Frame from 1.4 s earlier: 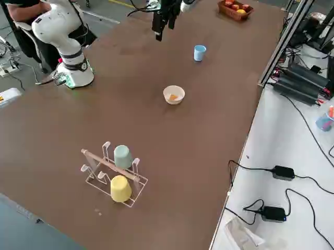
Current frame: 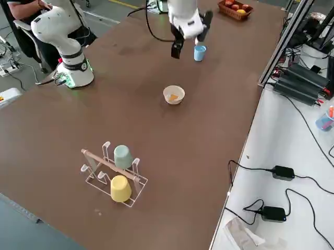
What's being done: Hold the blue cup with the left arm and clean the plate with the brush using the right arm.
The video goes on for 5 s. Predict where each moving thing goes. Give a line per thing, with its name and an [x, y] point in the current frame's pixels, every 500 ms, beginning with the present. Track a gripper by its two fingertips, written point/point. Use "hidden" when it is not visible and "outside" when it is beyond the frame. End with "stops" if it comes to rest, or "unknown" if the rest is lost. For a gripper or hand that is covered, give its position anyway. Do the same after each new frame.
robot's left gripper: outside outside [226, 3]/[236, 10] [218, 19]/[228, 25] [211, 29]/[221, 35] [203, 35]/[213, 41] [199, 37]/[209, 43] [197, 39]/[207, 45] [197, 44]/[207, 49] [196, 46]/[207, 51] [196, 49]/[207, 53]
robot's right gripper: [177, 57]/[184, 40] [178, 91]/[185, 73] [176, 111]/[181, 94] [173, 111]/[176, 94] [170, 109]/[172, 93] [170, 106]/[171, 92] [170, 107]/[172, 95] [170, 106]/[171, 97] [169, 105]/[170, 98] [170, 104]/[171, 98] [171, 103]/[172, 97]

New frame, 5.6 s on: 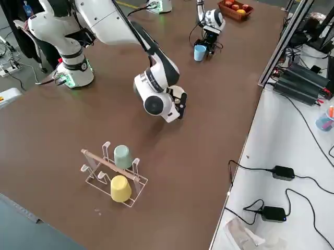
orange brush: hidden hidden hidden hidden [194, 46] [197, 44] [199, 41] [201, 39] [201, 40] [201, 42] [201, 43]
robot's right gripper: [171, 101]/[172, 100] [171, 99]/[172, 98] [179, 88]/[179, 88] [191, 65]/[191, 64] [198, 39]/[198, 38] [199, 26]/[198, 25] [201, 28]/[200, 28] [204, 30]/[204, 30] [203, 33]/[203, 32] [204, 35]/[204, 35] [204, 37]/[204, 37]

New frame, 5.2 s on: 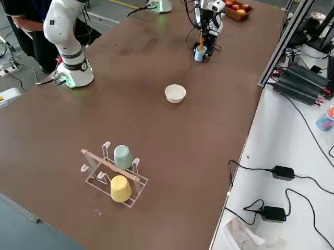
robot's right gripper: [204, 37]/[204, 36] [206, 37]/[206, 37] [205, 39]/[205, 39] [203, 41]/[202, 41] [204, 39]/[204, 38] [206, 39]/[206, 38] [203, 42]/[203, 41] [206, 40]/[206, 39] [204, 43]/[203, 43] [209, 35]/[209, 35] [212, 30]/[213, 30]

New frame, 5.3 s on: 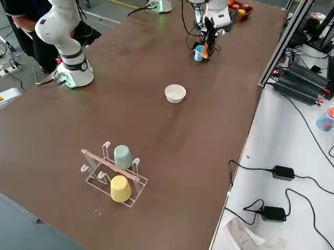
orange brush: [205, 50] [190, 72] hidden hidden hidden hidden hidden hidden hidden hidden hidden
robot's left gripper: [195, 53]/[204, 57] [195, 52]/[206, 56] [196, 52]/[207, 56] [196, 52]/[207, 56] [195, 51]/[206, 56] [194, 50]/[205, 55] [194, 50]/[205, 54] [196, 50]/[207, 54] [196, 49]/[207, 54] [197, 48]/[208, 52] [200, 44]/[212, 48]
robot's right gripper: [209, 44]/[209, 43] [194, 68]/[195, 67] [183, 73]/[184, 73] [179, 81]/[179, 80] [175, 88]/[176, 88] [175, 89]/[175, 89] [176, 90]/[176, 89] [175, 90]/[177, 87] [174, 93]/[176, 87] [171, 98]/[176, 86] [173, 98]/[179, 82]

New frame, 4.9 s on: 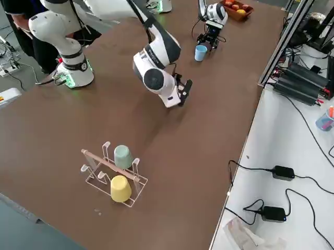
robot's left gripper: [199, 45]/[210, 50] [208, 36]/[219, 39] [214, 20]/[224, 26] [223, 9]/[232, 13] [225, 2]/[234, 4] outside outside outside outside stops
robot's right gripper: [172, 98]/[179, 82] [175, 99]/[179, 83] [183, 92]/[186, 77] [181, 85]/[187, 71] [171, 42]/[178, 30] [165, 33]/[173, 23] stops

